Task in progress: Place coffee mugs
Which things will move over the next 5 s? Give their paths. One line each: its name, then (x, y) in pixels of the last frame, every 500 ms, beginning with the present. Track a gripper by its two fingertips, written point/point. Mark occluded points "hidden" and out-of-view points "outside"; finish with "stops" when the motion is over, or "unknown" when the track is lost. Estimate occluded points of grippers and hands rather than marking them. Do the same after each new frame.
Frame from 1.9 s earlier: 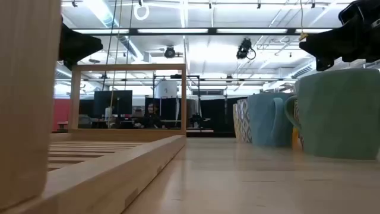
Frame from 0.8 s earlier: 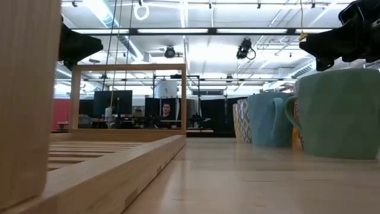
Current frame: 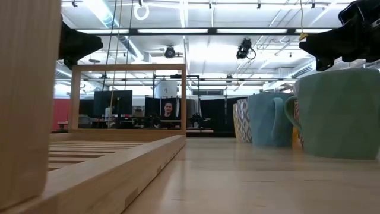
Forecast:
robot's left gripper: (101, 51)/(100, 46) (100, 42)/(98, 36) (90, 0)/outside outside (60, 11)/outside outside outside outside outside outside outside

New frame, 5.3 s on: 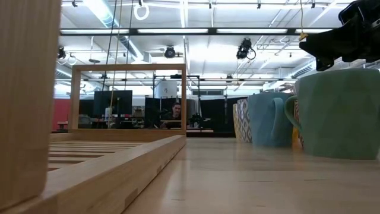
blue-and-white patterned mug: hidden hidden hidden (81, 68) (94, 74) (95, 81) (88, 102) (88, 111) stops
robot's left gripper: outside outside (50, 62)/(48, 60) (74, 70)/(76, 69) (78, 72)/(80, 72) (77, 74)/(80, 74) (65, 96)/(67, 96) (66, 101)/(70, 102) (64, 102)/(75, 103) (58, 100)/(73, 102) (67, 75)/(81, 72)

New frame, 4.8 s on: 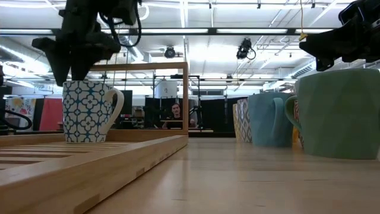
robot's left gripper: (58, 90)/(74, 91) (83, 54)/(90, 45) (124, 37)/(121, 24) (130, 33)/(127, 20) stops
robot's right gripper: (304, 42)/(298, 47) (304, 41)/(298, 47) (304, 37)/(298, 43) outside/(306, 1) outside (298, 15)/(295, 24) (316, 53)/(314, 61) (326, 80)/(328, 85) (333, 92)/(336, 96) (334, 105)/(337, 107) (336, 107)/(336, 108)

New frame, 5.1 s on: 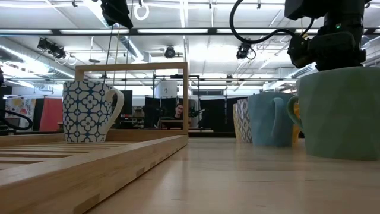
red-and-white patterned mug: hidden (323, 64) (279, 56) (223, 45) (174, 41) (163, 60) (162, 77) (159, 92) (159, 94) (156, 93) (159, 99)
robot's left gripper: (130, 33)/(127, 21) (130, 33)/(127, 21) (130, 33)/(127, 21) (128, 32)/(124, 20) (121, 27)/(116, 15) stops
robot's right gripper: (335, 107)/(336, 108) (328, 77)/(329, 77) (275, 15)/(276, 16) (207, 4)/(208, 6) (176, 44)/(176, 45) (166, 62)/(167, 63) (166, 69)/(167, 70) (164, 88)/(165, 89) (164, 88)/(165, 89) (160, 84)/(161, 85) (165, 92)/(166, 92)

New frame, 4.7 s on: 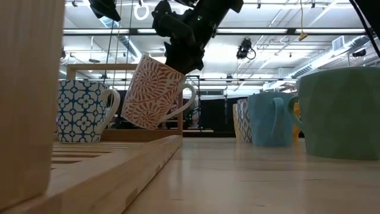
red-and-white patterned mug: (155, 93) (161, 103) (161, 105) (161, 107) (158, 110) (154, 112) stops
wooden slatted tray with handles: (75, 137) (75, 137) (76, 137) (78, 137) (84, 137) (87, 137) (99, 137) (104, 137) (109, 137) (115, 137) (115, 137)
robot's right gripper: (161, 85)/(162, 86) (167, 95)/(168, 95) (168, 97)/(169, 98) (165, 96)/(167, 97) (162, 94)/(165, 96) (159, 92)/(163, 94) (155, 89)/(160, 92) (153, 88)/(158, 91) (154, 89)/(159, 92) (154, 70)/(159, 74) (187, 21)/(189, 30)

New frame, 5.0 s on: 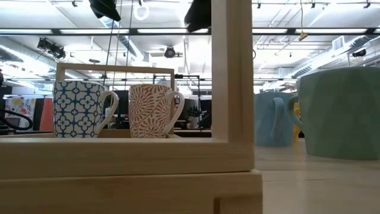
light blue faceted mug: (271, 119) (271, 119) (271, 119) (271, 119) (271, 119) (271, 119) (271, 119) (271, 119) (270, 119) (260, 107) (239, 74)
green faceted mug: (341, 114) (341, 114) (341, 114) (341, 114) (341, 114) (341, 114) (341, 114) (341, 114) (349, 113) (352, 113) (352, 113)
robot's right gripper: (187, 21)/(189, 30) (247, 1)/(246, 11) (284, 39)/(287, 44) (286, 78)/(292, 80) (281, 90)/(288, 91) (283, 103)/(289, 103) (283, 108)/(290, 108) (284, 108)/(287, 108) (280, 107)/(281, 107) (261, 96)/(262, 96) (242, 68)/(242, 69)

